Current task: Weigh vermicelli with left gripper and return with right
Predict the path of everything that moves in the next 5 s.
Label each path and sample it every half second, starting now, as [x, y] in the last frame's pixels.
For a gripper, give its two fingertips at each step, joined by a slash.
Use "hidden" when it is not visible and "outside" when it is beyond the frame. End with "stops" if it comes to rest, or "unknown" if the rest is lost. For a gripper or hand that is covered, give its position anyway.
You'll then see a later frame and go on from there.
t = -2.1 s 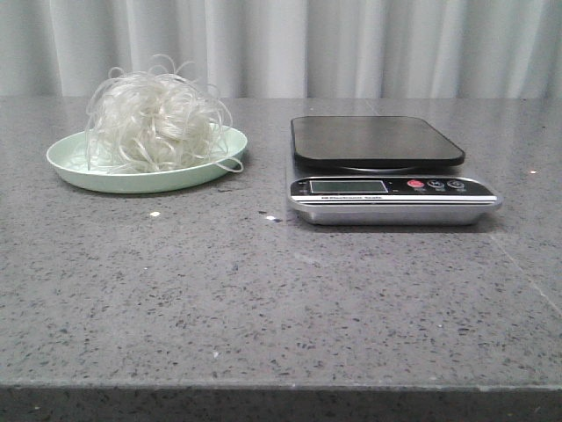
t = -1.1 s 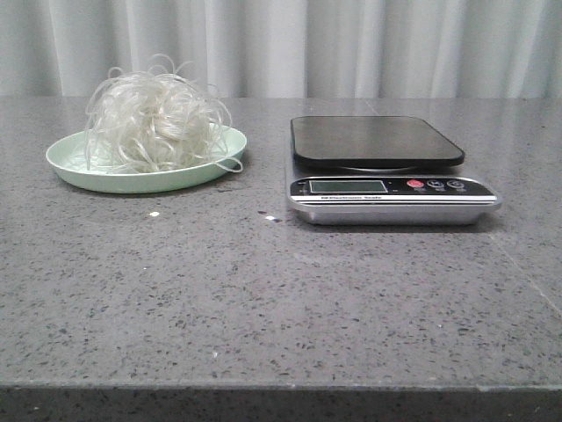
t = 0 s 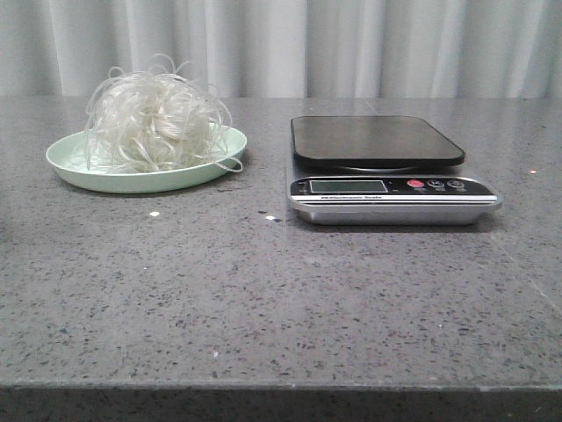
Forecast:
white vermicelli bundle: [156, 123] [156, 123] [160, 125] [164, 128] [169, 130] [167, 109] [222, 70] [319, 28] [358, 71] [382, 100] [382, 101]
left gripper: outside outside outside [109, 113]/[191, 115] [120, 111]/[188, 117] [119, 76]/[173, 89] outside outside outside [326, 69]/[387, 70] [318, 75]/[392, 75]

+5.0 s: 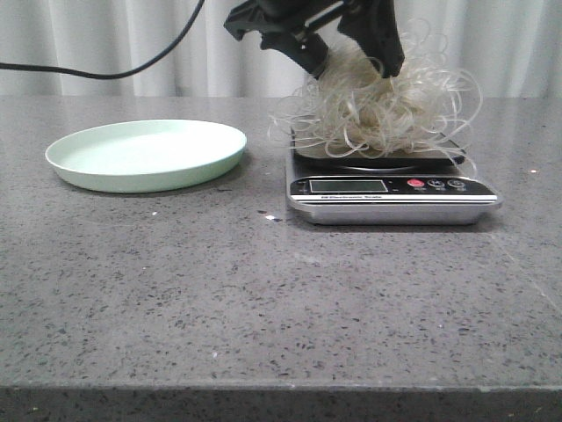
white vermicelli bundle: [382, 101] [382, 94] [382, 93] [382, 93] [382, 93] [382, 93] [379, 95] [372, 99] [367, 101] [365, 100] [367, 55]

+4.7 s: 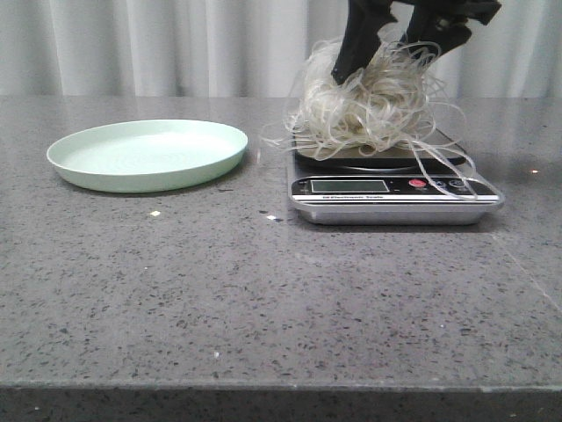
white vermicelli bundle: [367, 98] [364, 23] [222, 6] [151, 90] [154, 119] [159, 120] stops
right gripper: [338, 82]/[410, 68] outside outside [136, 47]/[173, 51] [139, 77]/[174, 80] [150, 35]/[192, 45] [158, 2]/[205, 18] outside outside outside outside

